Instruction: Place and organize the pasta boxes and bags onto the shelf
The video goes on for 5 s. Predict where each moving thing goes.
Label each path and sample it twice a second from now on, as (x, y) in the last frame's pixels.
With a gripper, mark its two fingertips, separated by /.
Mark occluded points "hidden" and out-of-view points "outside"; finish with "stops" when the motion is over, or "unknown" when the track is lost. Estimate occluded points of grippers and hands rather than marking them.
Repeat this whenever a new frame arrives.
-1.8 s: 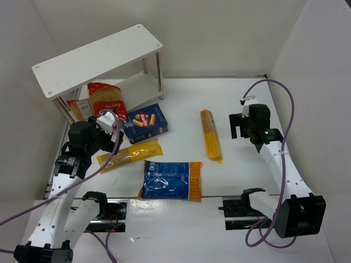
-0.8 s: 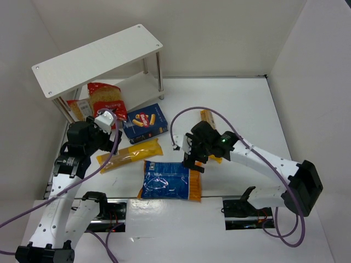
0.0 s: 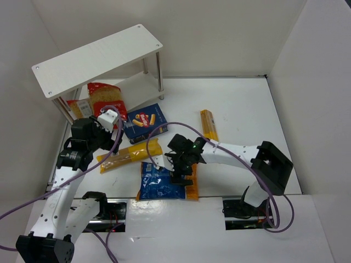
blue and orange pasta bag: (168, 181) (163, 179) (171, 160) (174, 150) (175, 150) (176, 150) (177, 150) (177, 149) (176, 147) (171, 141) (177, 146)
robot's left gripper: (104, 131)/(121, 140) (104, 131)/(121, 140) (104, 130)/(121, 139) (103, 130)/(121, 139) (104, 130)/(121, 139) (104, 130)/(122, 140) (104, 130)/(122, 140) (104, 130)/(122, 140) (105, 130)/(122, 140) (107, 130)/(124, 140) (119, 132)/(133, 145)
robot's right gripper: (181, 187)/(177, 169) (171, 177)/(171, 174) (176, 155)/(176, 151) (179, 145)/(179, 142) (179, 144)/(183, 125) (198, 165)/(197, 146) (198, 161)/(197, 143) (195, 158)/(194, 140) (190, 149)/(189, 143) (182, 134)/(182, 126) (177, 131)/(177, 126)

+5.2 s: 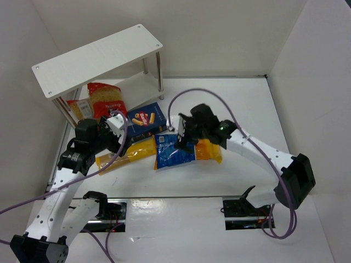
blue and orange pasta bag: (180, 150) (180, 150) (180, 149) (176, 144) (169, 135) (169, 141) (166, 139) (165, 138) (163, 138) stops
robot's left gripper: (117, 130)/(131, 143) (102, 125)/(120, 135) (100, 125)/(119, 134) (100, 125)/(118, 134) (100, 125)/(119, 134) (103, 126)/(121, 136) (121, 132)/(133, 148) (139, 139)/(143, 159) (140, 130)/(144, 149) (147, 133)/(148, 152) (157, 137)/(155, 157)
robot's right gripper: (178, 149)/(181, 129) (194, 165)/(196, 145) (195, 162)/(195, 144) (190, 151)/(191, 134) (179, 132)/(180, 130) (179, 146)/(178, 144) (174, 143)/(174, 141) (174, 141)/(173, 139) (171, 141)/(170, 139) (169, 143)/(168, 141) (170, 144)/(169, 142)

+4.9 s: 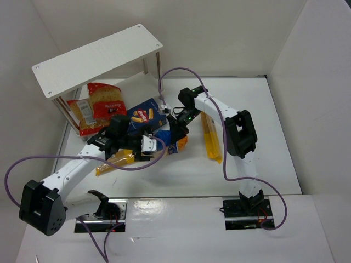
blue and orange pasta bag: (162, 140) (164, 140) (161, 138) (155, 131) (148, 127) (144, 125) (139, 118) (131, 110) (124, 108) (127, 102) (131, 93)
robot's left gripper: (156, 137)/(155, 157) (158, 142)/(159, 148) (153, 135)/(155, 140) (149, 132)/(151, 135) (141, 117)/(141, 117) (137, 116)/(137, 116) (131, 101)/(131, 101) (125, 95)/(125, 95) (119, 89)/(119, 89) (125, 92)/(125, 92) (129, 88)/(129, 88)
robot's right gripper: (170, 144)/(169, 142) (173, 143)/(172, 140) (174, 132)/(173, 122) (190, 123)/(193, 112) (199, 131)/(206, 117) (203, 130)/(212, 116) stops

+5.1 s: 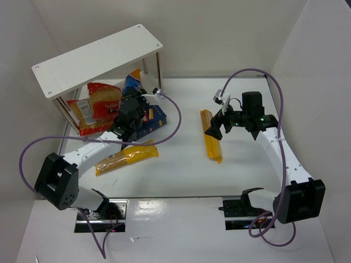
blue and orange pasta bag: (131, 92) (129, 88) (130, 88) (131, 86) (132, 86) (133, 87) (137, 89) (139, 90) stops
robot's left gripper: (130, 87)/(130, 87) (127, 84)/(127, 84) (129, 87)/(129, 87) (131, 82)/(131, 82) (134, 82)/(134, 82) (138, 82)/(138, 83) (138, 75)/(146, 87) (149, 79)/(157, 93) (152, 104)/(163, 122) (122, 127)/(137, 141) (116, 132)/(131, 147)
robot's right gripper: (205, 132)/(214, 117) (205, 132)/(214, 117) (206, 132)/(214, 117) (206, 133)/(215, 119) (207, 133)/(215, 118) (206, 134)/(214, 119) (207, 134)/(215, 120) (207, 135)/(215, 120) (208, 133)/(217, 118) (225, 128)/(242, 121) (232, 128)/(250, 124)

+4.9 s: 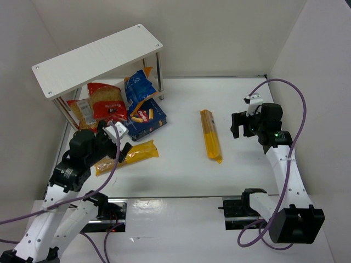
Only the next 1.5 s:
robot's left gripper: (117, 131)/(132, 146) (120, 137)/(133, 154) (123, 139)/(133, 158) (123, 140)/(134, 159)

